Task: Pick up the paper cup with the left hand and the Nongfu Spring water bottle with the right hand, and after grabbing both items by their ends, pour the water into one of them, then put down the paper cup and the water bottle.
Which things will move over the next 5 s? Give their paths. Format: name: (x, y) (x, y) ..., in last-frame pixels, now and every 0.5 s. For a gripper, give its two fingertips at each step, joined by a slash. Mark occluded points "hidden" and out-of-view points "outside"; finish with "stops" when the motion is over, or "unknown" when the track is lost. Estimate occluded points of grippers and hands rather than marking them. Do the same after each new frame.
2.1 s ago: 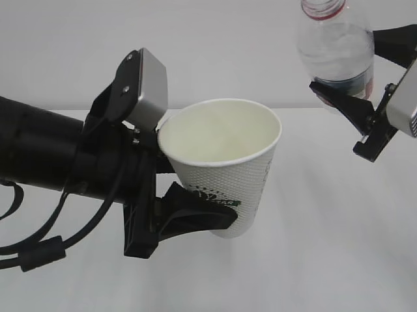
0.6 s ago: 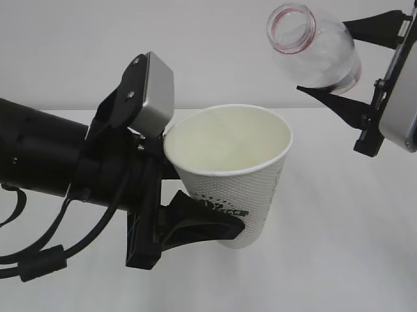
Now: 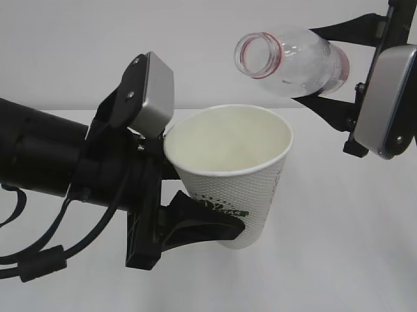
clear water bottle with red label: (302, 63) (302, 53) (302, 27) (300, 27) (300, 28) (300, 30) (300, 31) stops
robot's right gripper: (292, 92)/(303, 43) (292, 81)/(303, 31) (293, 55)/(305, 1) (294, 52)/outside (294, 52)/outside (294, 50)/outside stops

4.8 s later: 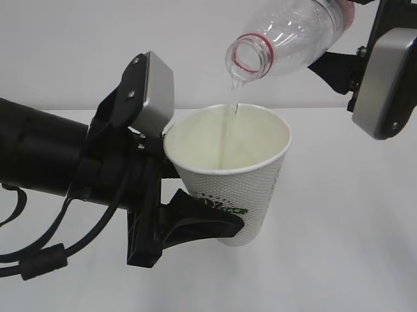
white paper cup: (229, 172) (229, 172) (229, 172) (229, 172) (229, 172) (228, 171) (228, 170) (227, 178) (227, 179) (227, 180) (228, 183)
robot's left gripper: (224, 179)/(233, 219) (224, 179)/(233, 219) (224, 179)/(233, 219) (224, 179)/(232, 219) (224, 179)/(232, 219) (223, 178)/(232, 218) (222, 177)/(231, 217) (220, 183)/(227, 225) (220, 184)/(227, 225) (220, 184)/(227, 226) (223, 188)/(229, 231)

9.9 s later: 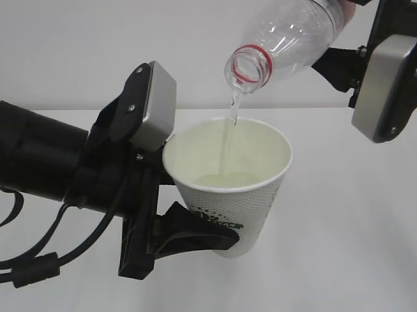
white paper cup: (228, 184) (228, 184) (227, 183) (228, 184) (228, 185) (228, 189) (229, 194) stops
robot's left gripper: (222, 188)/(228, 232) (222, 188)/(228, 232) (222, 188)/(228, 231) (222, 188)/(228, 231) (222, 188)/(228, 231) (225, 192)/(230, 237) (224, 198)/(227, 244) stops

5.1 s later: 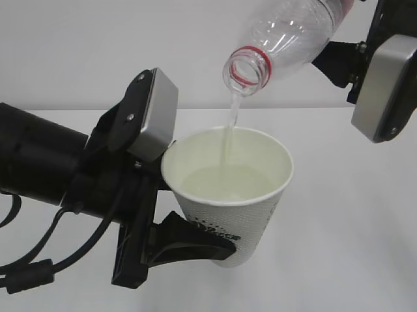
white paper cup: (227, 193) (227, 192) (226, 191) (226, 190) (226, 190) (226, 190) (226, 190) (227, 188) (228, 185) stops
clear water bottle with red label: (297, 31) (297, 31) (301, 24) (304, 17) (307, 8) (307, 4) (314, 2) (331, 0) (346, 0) (358, 38) (370, 72)
robot's left gripper: (222, 196)/(225, 242) (221, 195)/(225, 240) (221, 194)/(224, 238) (220, 193)/(224, 238) (220, 193)/(224, 238) (220, 193)/(224, 237) (220, 193)/(224, 237) (220, 192)/(225, 236) (222, 189)/(227, 232) stops
robot's right gripper: (293, 40)/outside (293, 40)/outside (291, 41)/outside (290, 41)/outside (288, 41)/outside (286, 40)/outside (290, 23)/outside (314, 14)/outside (326, 15)/outside (335, 47)/(369, 32) (341, 89)/(375, 81)

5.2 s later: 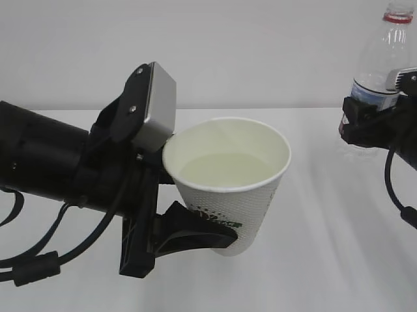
white paper cup: (227, 183) (227, 183) (226, 183) (226, 183) (226, 183) (226, 181) (226, 179) (215, 163) (195, 141) (168, 116) (147, 97)
clear water bottle with red label: (375, 86) (369, 108) (363, 115) (357, 123) (353, 128) stops
robot's left gripper: (221, 187)/(227, 230) (221, 187)/(227, 229) (219, 184)/(225, 226) (216, 181)/(224, 222) (217, 187)/(225, 226) (217, 187)/(225, 226) (218, 183)/(227, 221) (199, 166)/(212, 199) (183, 151)/(200, 179) (160, 116)/(180, 138) (135, 105)/(156, 117)
robot's right gripper: (348, 107)/(382, 101) (344, 124)/(377, 118) (332, 145)/(362, 138) (330, 145)/(360, 139) (325, 151)/(362, 145) (338, 147)/(377, 139) (359, 156)/(402, 147) (370, 157)/(412, 148) stops

